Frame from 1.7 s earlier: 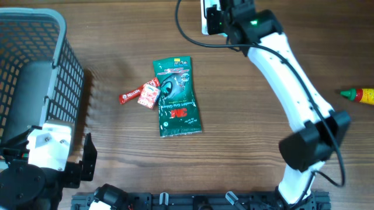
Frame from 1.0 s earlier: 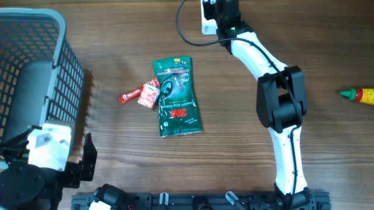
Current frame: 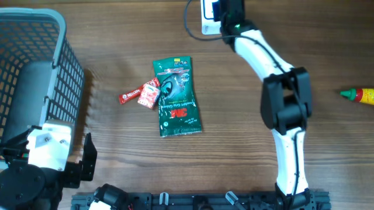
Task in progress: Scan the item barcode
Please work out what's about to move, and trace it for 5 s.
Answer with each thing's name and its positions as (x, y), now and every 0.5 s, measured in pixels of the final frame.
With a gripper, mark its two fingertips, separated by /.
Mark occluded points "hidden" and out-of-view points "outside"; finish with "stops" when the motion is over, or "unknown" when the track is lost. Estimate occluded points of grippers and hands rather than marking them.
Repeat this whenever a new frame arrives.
small red and white packet: (149, 96) (149, 96) (149, 96) (149, 96) (149, 96) (149, 96) (149, 96) (149, 96) (149, 96) (152, 86) (181, 72)
robot's right gripper: outside (329, 16)/(333, 17) (363, 51)/(366, 54) (358, 57)/outside (328, 24)/(349, 46) (216, 28)/(241, 38) (155, 71)/(173, 55) (143, 95)/(149, 78) (147, 94)/(149, 87) (153, 80)/(153, 79) (192, 64)/(192, 64)

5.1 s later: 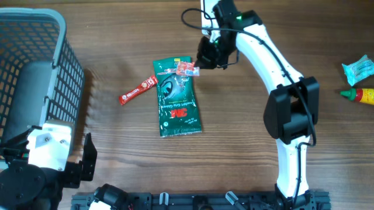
small red and white packet: (188, 69) (195, 79) (203, 89) (213, 86) (224, 83) (250, 51) (247, 16) (254, 39) (245, 27) (234, 11) (220, 2)
robot's right gripper: (196, 68)/(196, 68) (201, 84)/(201, 84) (209, 85)/(209, 86) (230, 83)/(230, 84) (230, 83)/(231, 83) (263, 40)/(264, 40) (257, 15)/(257, 15) (264, 34)/(265, 34) (256, 25)/(257, 25) (241, 14)/(242, 13) outside

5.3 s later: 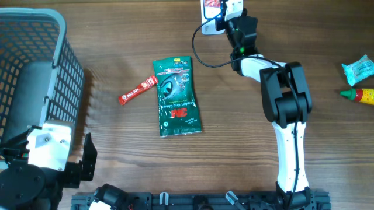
small red and white packet: (213, 1) hidden hidden (316, 24) (328, 49) (334, 58) stops
green 3M gloves pack: (177, 97) (177, 97) (177, 97) (177, 97) (177, 97) (177, 97) (177, 97) (177, 97) (177, 97) (181, 96) (199, 89)
robot's right gripper: outside outside outside (343, 32)/(344, 32) (338, 46)/(354, 56) (330, 17)/(353, 36) (231, 21)/(250, 31) (180, 79)/(197, 75) (183, 86)/(198, 80) (191, 92)/(192, 91) (223, 83)/(224, 83)

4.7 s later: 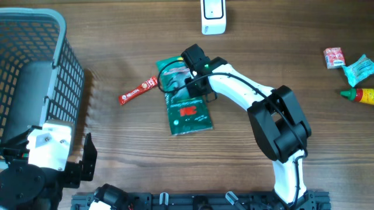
green 3M gloves pack: (183, 95) (209, 85) (209, 85) (210, 86) (212, 89) (201, 86) (186, 82) (193, 84) (201, 81) (206, 80) (198, 87)
robot's right gripper: (199, 89)/(199, 89) (216, 80)/(237, 77) (183, 78)/(207, 73) (187, 83)/(207, 80) (200, 87)/(201, 87) (184, 82)/(185, 82) (190, 78)/(190, 78) (192, 86)/(192, 86) (216, 76)/(216, 76) (216, 75)/(219, 76) (212, 74)/(220, 78)

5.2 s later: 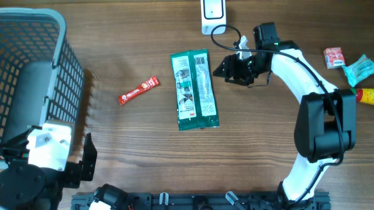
green 3M gloves pack: (195, 90) (195, 90) (195, 90) (195, 90) (195, 90) (195, 90) (197, 90) (201, 87) (200, 80) stops
robot's left gripper: (38, 126)/(89, 134) (38, 126)/(89, 134) (53, 103)/(105, 116) (93, 86)/(137, 106) (157, 65)/(186, 66) (171, 81)/(193, 71) (175, 87)/(196, 76) (188, 83)/(188, 83) (187, 73)/(187, 73) (188, 72)/(188, 72) (191, 69)/(191, 69)
robot's right gripper: (214, 74)/(225, 79) (213, 60)/(227, 70) (221, 58)/(235, 73) (221, 59)/(236, 75) (222, 63)/(237, 79) (222, 64)/(238, 80) (222, 64)/(238, 80) (220, 73)/(237, 89) (215, 72)/(230, 82) (212, 75)/(223, 84) (210, 77)/(214, 84)

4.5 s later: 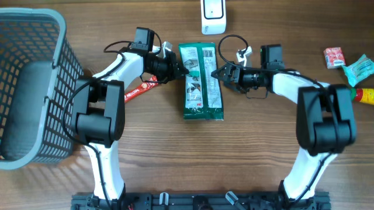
green 3M gloves pack: (201, 81) (202, 80) (203, 78) (205, 77) (205, 77) (204, 78) (200, 78) (192, 93) (205, 97) (208, 79) (209, 79)
robot's left gripper: (188, 72)/(188, 72) (191, 69)/(191, 69) (192, 68)/(192, 68) (193, 69)/(193, 68) (188, 72)/(192, 68) (175, 77)/(190, 65) (170, 74)/(188, 62) (165, 71)/(183, 61) (156, 67)/(175, 56) (130, 47)/(154, 37) (122, 40)/(148, 31)
robot's right gripper: (212, 75)/(223, 84) (210, 77)/(214, 84) (206, 73)/(208, 79) (205, 71)/(205, 71) (206, 74)/(206, 74) (206, 74)/(206, 74) (204, 68)/(204, 68) (197, 87)/(197, 87) (221, 118)/(221, 117) (214, 78)/(214, 78) (213, 76)/(213, 76)

